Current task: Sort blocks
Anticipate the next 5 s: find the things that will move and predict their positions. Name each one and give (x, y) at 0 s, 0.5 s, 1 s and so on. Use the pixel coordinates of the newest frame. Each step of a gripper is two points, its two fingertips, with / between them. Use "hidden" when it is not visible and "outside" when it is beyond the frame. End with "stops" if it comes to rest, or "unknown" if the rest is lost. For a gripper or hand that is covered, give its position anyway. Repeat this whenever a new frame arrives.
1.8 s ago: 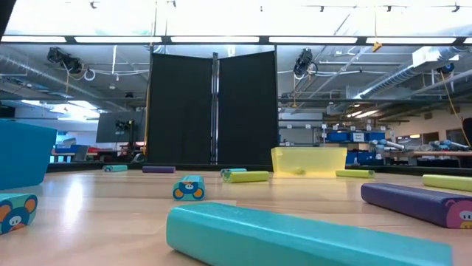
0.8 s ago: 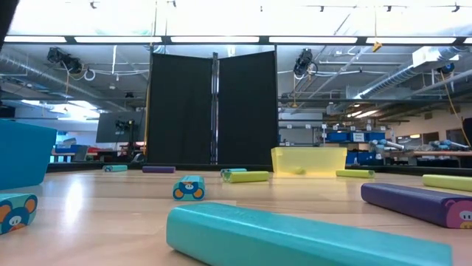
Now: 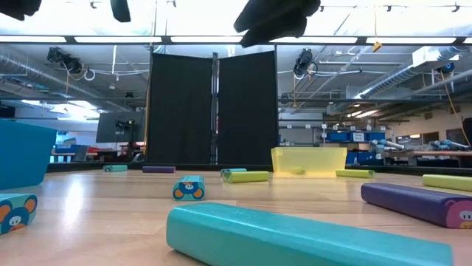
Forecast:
teal block with mouse face: (189, 188) (189, 188) (189, 188) (189, 188) (189, 188) (189, 188) (194, 188) (220, 188) (199, 183) (53, 50) (23, 46)
robot's right gripper: (235, 31)/(241, 46) (232, 25)/(247, 40) (178, 38)/(203, 61) (146, 94)/(179, 107) (158, 137)/(202, 146) (173, 157)/(222, 164) (175, 198)/(225, 199) (195, 210)/(222, 208) (167, 183)/(188, 183) (26, 35)/(48, 50) (5, 16)/(26, 34)

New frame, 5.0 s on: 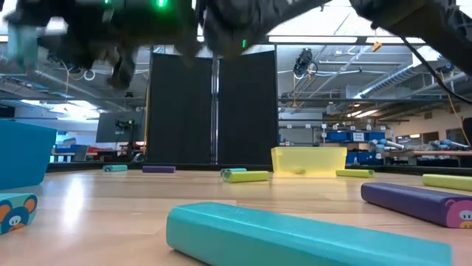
teal block with mouse face: (23, 46) (22, 66) (12, 72) hidden hidden hidden hidden hidden hidden hidden hidden
robot's left gripper: outside outside outside outside outside outside outside (133, 34)/(134, 27) (184, 86)/(187, 82) (223, 146)/(230, 143) (237, 171)/(252, 168)
robot's right gripper: (5, 16)/(26, 34) (4, 40)/(26, 57) outside/(12, 54) outside outside outside/(26, 38) (125, 24)/(145, 42) (270, 34)/(283, 46) (310, 21)/(321, 32) (320, 8)/(329, 22) (321, 9)/(330, 23)

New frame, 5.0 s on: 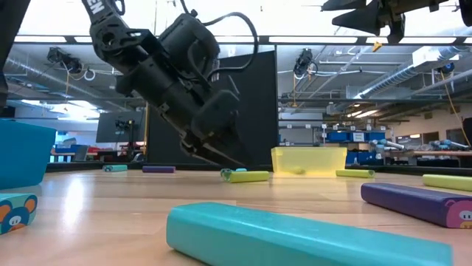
yellow-green block: (246, 177) (252, 170) (258, 162) (276, 121) (283, 114) (294, 160) (296, 171) stops
robot's left gripper: (237, 171)/(252, 168) (238, 188)/(248, 191) (250, 180)/(255, 180) (279, 116)/(283, 114) (278, 109)/(282, 106) (285, 135)/(293, 131) (278, 99)/(287, 94) (207, 56)/(210, 48) (162, 35)/(163, 26) (156, 42)/(156, 34) (156, 40)/(157, 31)
robot's right gripper: (321, 9)/(330, 23) (321, 10)/(330, 24) (319, 15)/(329, 26) outside/(332, 1) outside outside outside (279, 44)/(291, 53) (202, 83)/(219, 92) (205, 146)/(232, 152) (211, 155)/(238, 160)

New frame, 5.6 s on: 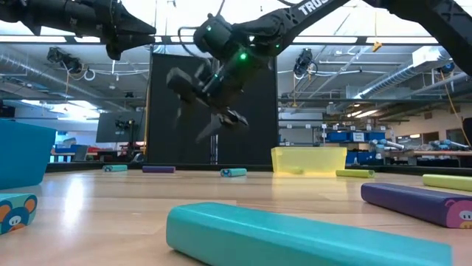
teal block with mouse face: (233, 172) (233, 172) (233, 172) (228, 165) (223, 158) (218, 151) (133, 105) (49, 58) hidden hidden hidden
robot's left gripper: (156, 40)/(157, 32) (156, 40)/(156, 32) (156, 40)/(156, 33) (156, 40)/(156, 32) (156, 40)/(156, 32) (156, 41)/(156, 32) (155, 31)/(155, 20) outside outside outside outside
robot's right gripper: (171, 131)/(194, 144) (212, 154)/(242, 160) (211, 169)/(248, 176) (221, 179)/(250, 183) (235, 184)/(248, 185) (209, 157)/(220, 159) (114, 64)/(124, 76) (70, 15)/(81, 32) outside outside/(26, 53) outside/(54, 31)

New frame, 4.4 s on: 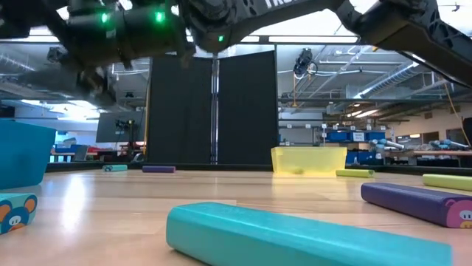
purple block: (159, 169) (159, 169) (159, 169) (159, 169) (159, 169) (159, 169) (159, 169) (159, 169) (196, 149) (258, 114) (321, 80)
robot's left gripper: outside outside outside (164, 81)/(168, 71) (170, 138)/(172, 139) (162, 155)/(160, 156) (159, 167)/(156, 169) (157, 175)/(155, 177) (170, 164)/(169, 164) (235, 119)/(235, 116) (324, 88)/(326, 81)
robot's right gripper: outside/(12, 74) outside/(58, 33) (51, 9)/(90, 38) (247, 36)/(259, 54) (287, 37)/(296, 55) (291, 25)/(301, 40) (291, 28)/(300, 42) (291, 27)/(300, 42) (292, 23)/(301, 38) outside outside

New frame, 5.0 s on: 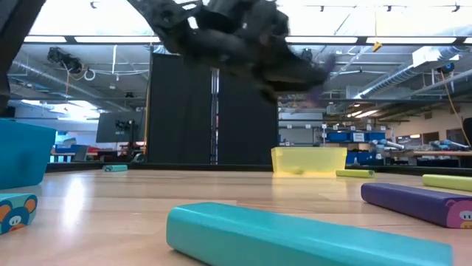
purple block: (321, 80) (466, 62) hidden hidden hidden hidden hidden hidden hidden hidden hidden
robot's left gripper: (324, 88)/(326, 81) outside outside outside outside (187, 10)/outside (143, 1)/outside (140, 20)/(137, 12) (139, 22)/(136, 14) (142, 22)/(139, 15) (150, 26)/(147, 19)
robot's right gripper: outside outside outside outside outside outside (164, 12)/(182, 30) (185, 72)/(203, 81) (305, 104)/(317, 100) (363, 151)/(379, 153) (343, 168)/(361, 165)

